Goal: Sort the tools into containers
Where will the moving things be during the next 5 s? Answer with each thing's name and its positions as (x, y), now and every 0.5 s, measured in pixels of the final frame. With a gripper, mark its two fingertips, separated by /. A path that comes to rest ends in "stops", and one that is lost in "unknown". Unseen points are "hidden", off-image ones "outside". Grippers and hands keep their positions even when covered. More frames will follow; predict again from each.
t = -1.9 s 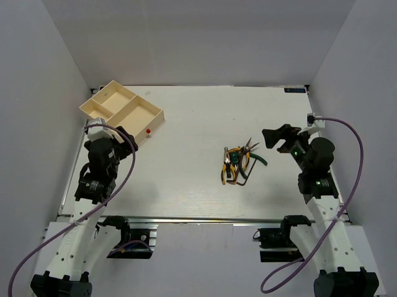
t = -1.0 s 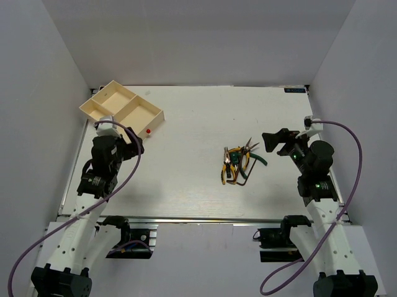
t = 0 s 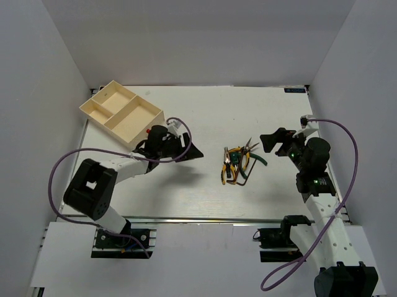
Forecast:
yellow-black long-nose pliers: (227, 168) (227, 168) (228, 168) (228, 163) (227, 149) hidden hidden hidden hidden hidden (132, 127)
robot's left gripper: (195, 157)/(203, 155) (214, 175)/(221, 173) (224, 172)/(229, 170) (225, 170)/(227, 169) (224, 154)/(225, 154) (171, 109)/(173, 110) (136, 107)/(139, 108) (132, 122)/(134, 122) (127, 117)/(144, 119) (177, 119)/(191, 120) (219, 139)/(228, 141)
robot's right gripper: (262, 135)/(279, 135) (262, 135)/(279, 135) (262, 136)/(279, 136) (262, 136)/(279, 136) (262, 137)/(279, 136) (261, 138)/(278, 138) (258, 140)/(274, 139) (256, 141)/(273, 140) (257, 141)/(273, 140) (258, 143)/(275, 144) (260, 144)/(277, 145)

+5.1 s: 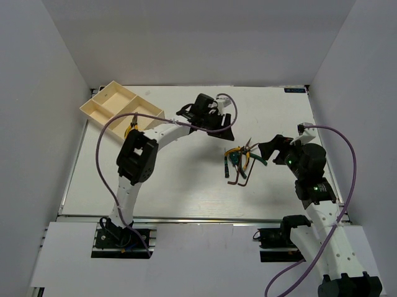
yellow pliers with spread jaws: (243, 152) (243, 152) (243, 152) (243, 150) (240, 146) (236, 136) (174, 107) (136, 110) (136, 121) (130, 122) (129, 122)
robot's left gripper: (226, 137)/(234, 140) (240, 146)/(250, 151) (243, 143)/(253, 149) (246, 143)/(252, 146) (245, 135)/(251, 138) (238, 122)/(244, 125) (170, 92)/(178, 92) (122, 99)/(129, 97) (126, 109)/(133, 109) (126, 110)/(138, 111) (132, 100)/(150, 97)
robot's right gripper: (260, 144)/(277, 145) (260, 144)/(277, 145) (260, 144)/(277, 146) (261, 144)/(278, 146) (264, 143)/(281, 145) (264, 143)/(282, 145) (264, 144)/(281, 146) (261, 147)/(277, 149) (260, 147)/(276, 149) (259, 147)/(276, 149) (259, 151)/(272, 153)

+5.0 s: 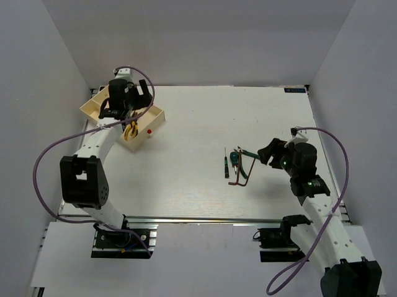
green-handled cutters: (249, 160) (249, 160) (249, 160) (249, 160) (246, 157) (246, 156) (247, 150) (239, 135) (229, 133) (223, 128) (220, 124)
thick brown hex key: (238, 170) (238, 170) (238, 170) (238, 170) (231, 165) (227, 162) stops
slim black-green screwdriver: (226, 166) (226, 166) (226, 166) (226, 166) (221, 164) (215, 163) stops
stubby green screwdriver: (234, 160) (234, 160) (234, 160) (234, 160) (226, 158) (218, 159) stops
robot's left gripper: (132, 100)/(150, 97) (137, 138)/(154, 134) (137, 141)/(154, 137) (137, 141)/(155, 137) (139, 141)/(156, 137) (139, 141)/(156, 137) (141, 140)/(158, 137) (161, 122)/(172, 122) (196, 130)/(205, 129) (215, 124)/(225, 126) (221, 127)/(224, 127)
robot's right gripper: (259, 151)/(272, 153) (255, 148)/(265, 151) (253, 147)/(262, 144) (251, 153)/(257, 150) (251, 154)/(253, 153) (249, 154)/(252, 152) (253, 150)/(254, 150) (246, 129)/(247, 128) (234, 132)/(235, 131) (226, 125)/(227, 124) (224, 122)/(226, 121)

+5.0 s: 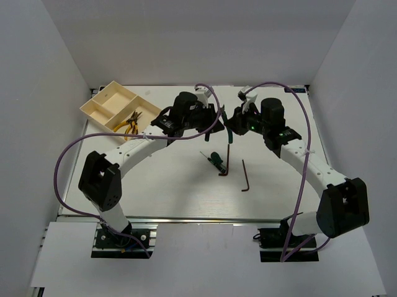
green-handled cutters: (220, 124) (195, 115) (157, 104) (133, 104) (134, 115) (134, 119) stops
robot's left gripper: (221, 127)/(224, 127) (197, 117)/(201, 118) (149, 103)/(153, 102) (127, 104)/(130, 103) (121, 112)/(125, 112) (121, 118)/(133, 119) (122, 107)/(141, 106) (134, 97)/(154, 97) (141, 133)/(159, 134) (146, 149)/(162, 148) (140, 148)/(157, 146)
robot's right gripper: (225, 122)/(226, 121) (225, 121)/(235, 115) (234, 136)/(245, 132) (233, 145)/(243, 141) (233, 150)/(243, 146) (233, 151)/(243, 146) (233, 150)/(244, 146) (237, 153)/(248, 149) (242, 156)/(250, 155) (240, 160)/(245, 160) (226, 154)/(232, 154)

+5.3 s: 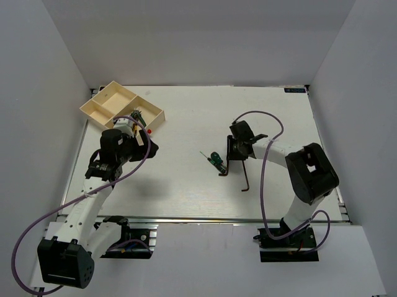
thick brown hex key: (227, 162) (227, 162) (231, 163) (234, 155) (218, 143) (205, 138) (196, 136) (193, 138) (183, 135) (157, 122) (133, 109)
robot's left gripper: (140, 149)/(157, 146) (140, 150)/(157, 147) (140, 150)/(157, 147) (148, 147)/(164, 145) (166, 126)/(175, 123) (181, 121)/(188, 118) (188, 118)/(195, 116) (192, 117)/(192, 117) (181, 117)/(182, 117) (152, 101)/(153, 101) (121, 92)/(122, 92)
robot's right gripper: (227, 158)/(233, 158) (228, 157)/(230, 157) (231, 156)/(231, 156) (237, 151)/(237, 151) (215, 137)/(215, 137) (201, 126)/(201, 126) (192, 127)/(192, 127) (190, 128)/(190, 128) (196, 133)/(204, 128) (216, 154)/(225, 149) (224, 156)/(234, 152)

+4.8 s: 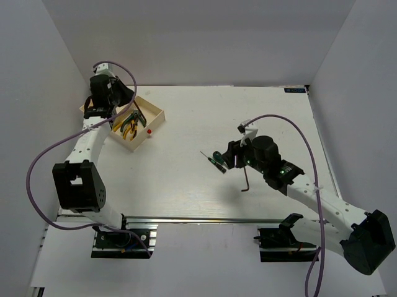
thick brown hex key: (140, 111) (121, 105) (116, 97) (111, 97) (112, 101) (112, 101) (114, 103) stops
robot's left gripper: (131, 92)/(132, 92) (110, 87)/(111, 87) (104, 80)/(104, 79) (102, 76)/(102, 75) (105, 88)/(106, 88) (107, 82)/(107, 82) (112, 90)/(113, 89) (106, 95)/(121, 92) (119, 88)/(136, 82) (163, 132)/(180, 132) (179, 158)/(197, 161)
robot's right gripper: (222, 155)/(232, 151) (224, 159)/(235, 155) (225, 164)/(236, 160) (225, 167)/(235, 163) (225, 169)/(236, 165) (225, 170)/(235, 166) (225, 171)/(235, 167) (228, 168)/(239, 165) (241, 175)/(253, 175) (243, 184)/(253, 184) (241, 180)/(249, 180)

